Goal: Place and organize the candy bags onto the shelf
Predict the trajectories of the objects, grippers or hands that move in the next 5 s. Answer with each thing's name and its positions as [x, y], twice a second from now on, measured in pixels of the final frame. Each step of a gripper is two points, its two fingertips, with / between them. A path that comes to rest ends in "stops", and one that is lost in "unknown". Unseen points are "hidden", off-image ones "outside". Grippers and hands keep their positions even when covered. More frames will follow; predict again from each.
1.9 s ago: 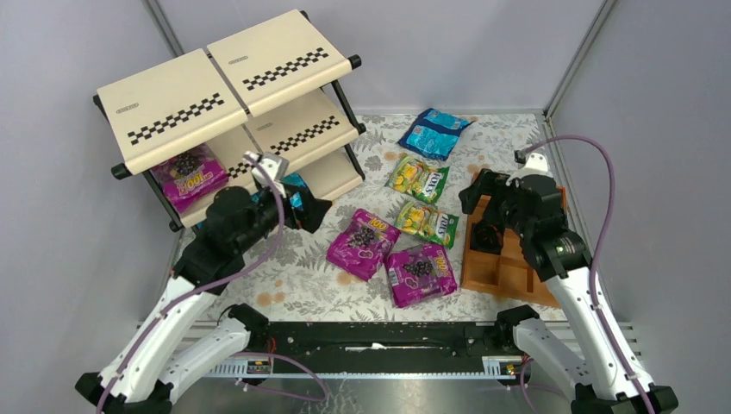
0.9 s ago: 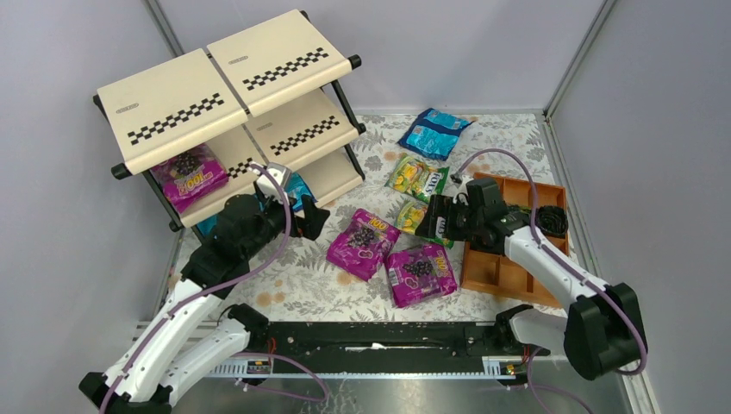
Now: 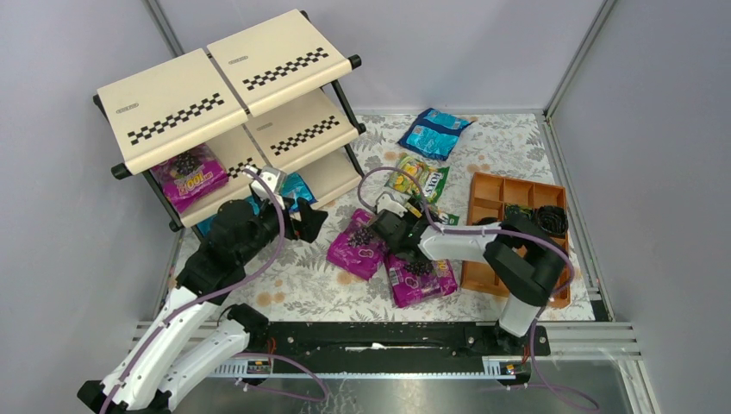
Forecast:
green and yellow candy bag: [428, 221] [431, 214] [426, 214] [401, 209] [377, 221] [354, 215] [350, 214] [352, 197] [327, 89] [286, 37] [283, 38]
robot's left gripper: [296, 200]/[327, 212] [296, 201]/[326, 213] [296, 201]/[327, 213] [309, 203]/[337, 216] [341, 206]/[352, 225] [353, 211]/[345, 232] [348, 225]/[344, 233] [349, 215]/[348, 217] [329, 111]/[331, 111] [284, 35]/[286, 32] [287, 42]/[287, 38]
robot's right gripper: [417, 233]/[436, 214] [418, 222]/[426, 214] [422, 210]/[424, 208] [407, 208]/[409, 207] [381, 222]/[382, 220] [365, 212]/[366, 210] [363, 207]/[363, 206] [366, 203]/[385, 185] [429, 187]/[458, 174] [442, 195]/[472, 184] [450, 196]/[479, 185]

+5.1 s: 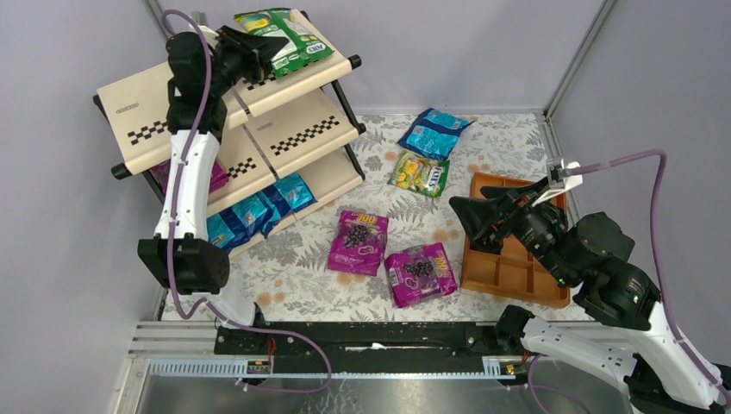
green and yellow candy bag: [284, 41] [287, 40] [288, 46] [284, 50] [285, 51] [283, 55] [282, 56] [284, 54] [289, 51] stops
robot's left gripper: [284, 41]/[284, 37] [286, 40]/[285, 36] [286, 45]/[285, 33] [279, 45]/[285, 17] [281, 49]/[310, 36] [250, 64]/[285, 52] [242, 70]/[275, 56] [253, 67]/[283, 54] [264, 59]/[291, 47] [267, 66]/[297, 54] [292, 106]/[313, 117]
robot's right gripper: [449, 196]/[478, 186] [442, 200]/[473, 190] [441, 200]/[471, 190] [439, 200]/[469, 191] [430, 202]/[460, 192] [423, 202]/[453, 192] [422, 202]/[453, 193] [425, 202]/[455, 193] [423, 203]/[453, 193] [415, 203]/[446, 194] [412, 214]/[445, 206]

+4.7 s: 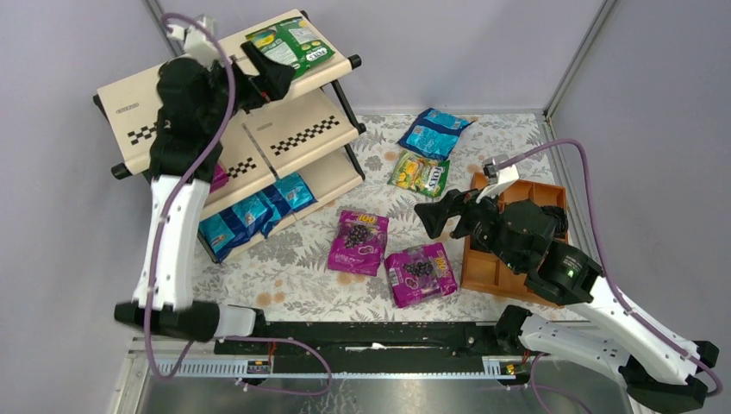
green and yellow candy bag: [419, 174] [419, 174] [419, 174] [419, 174] [412, 173] [394, 171] [392, 180] hidden hidden hidden hidden
robot's left gripper: [262, 76]/[293, 67] [335, 162]/[350, 179] [334, 203]/[353, 222] [333, 220]/[353, 239] [332, 220]/[353, 239] [332, 220]/[353, 238] [335, 223]/[356, 241] [397, 208]/[417, 227] [399, 211]/[413, 224] [393, 199]/[413, 217] [399, 209]/[404, 214]
robot's right gripper: [415, 205]/[447, 196] [408, 220]/[441, 213] [421, 199]/[449, 207] [429, 163]/[452, 175] [421, 165]/[435, 177] [405, 177]/[407, 179] [411, 180]/[411, 180] [413, 193]/[413, 193] [414, 197]/[414, 197] stops

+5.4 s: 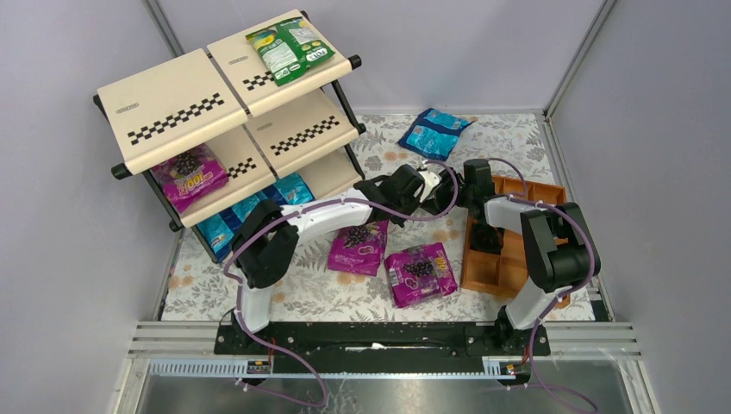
green and yellow candy bag: hidden hidden hidden [407, 157] [370, 111] [289, 98] [239, 88] [248, 88] [256, 87] [260, 85] [254, 79]
robot's left gripper: [403, 214]/[403, 214] [408, 217]/[408, 217] [406, 207]/[411, 212] [346, 175]/[366, 191] [318, 219]/[343, 247] [297, 218]/[324, 245] [284, 214]/[313, 239] [283, 199]/[311, 226] [279, 158]/[315, 174] [258, 95]/[303, 101] [233, 93]/[280, 94]
robot's right gripper: [411, 190]/[417, 203] [404, 194]/[409, 206] [409, 201]/[410, 203] [423, 162]/[424, 164] [367, 88]/[367, 89] [258, 80]/[259, 81] [238, 75]/[250, 87] [239, 85]/[265, 100] [284, 122]/[313, 130] [379, 159]/[406, 163] [393, 174]/[422, 175]

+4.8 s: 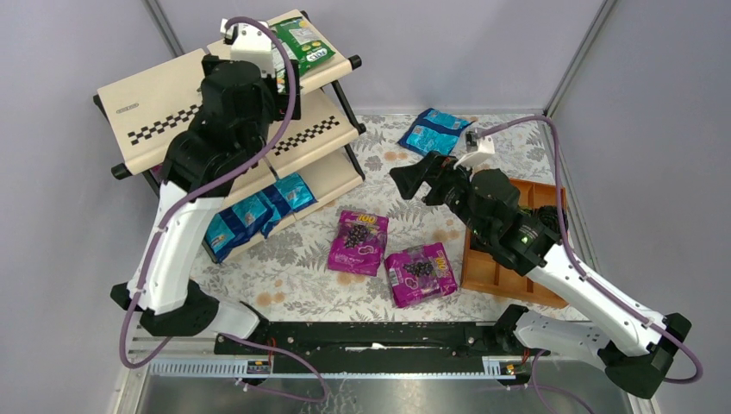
green and yellow candy bag: [256, 80] [251, 78] [240, 78] [235, 80] [234, 81] [236, 79] [237, 76] stops
robot's left gripper: [237, 86]/[286, 87] [225, 94]/[268, 92] [212, 90]/[252, 88] [177, 87]/[219, 68] [173, 104]/[202, 80] [192, 89]/[212, 72] [200, 80]/[218, 66] [193, 78]/[223, 57] [255, 91]/[279, 101] [341, 196]/[361, 213] [319, 212]/[347, 224]
robot's right gripper: [392, 170]/[420, 171] [393, 179]/[421, 180] [391, 181]/[420, 182] [390, 189]/[418, 191] [389, 195]/[417, 197] [389, 196]/[417, 198] [389, 196]/[416, 198] [388, 197]/[416, 199] [397, 218]/[427, 215] [403, 245]/[433, 240] [389, 276]/[418, 263]

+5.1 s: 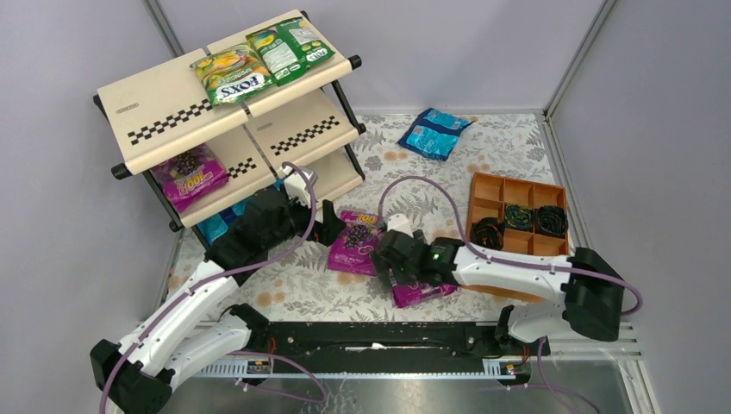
purple candy bag: [359, 242] [359, 242] [359, 242] [359, 242] [358, 242] [350, 240] [346, 240] stops
purple candy bag: [420, 274] [421, 272] [421, 271] [421, 269] [418, 265] [405, 251] [402, 245] [401, 245] [399, 244] stops
robot's left gripper: [317, 210]/[345, 223] [314, 209]/[343, 221] [312, 208]/[341, 219] [313, 209]/[342, 220] [313, 208]/[342, 220] [313, 209]/[342, 221] [314, 210]/[342, 222] [315, 211]/[344, 223] [339, 227]/[361, 236] [363, 237]/[379, 241] [365, 236]/[379, 235]
robot's right gripper: [385, 281]/[414, 266] [394, 276]/[407, 267] [379, 278]/[406, 258] [417, 285]/[451, 288] [423, 263]/[450, 275] [402, 241]/[432, 239] [403, 236]/[434, 233] [401, 253]/[429, 253] [406, 217]/[409, 217] [413, 236]/[416, 235] [395, 239]/[397, 238]

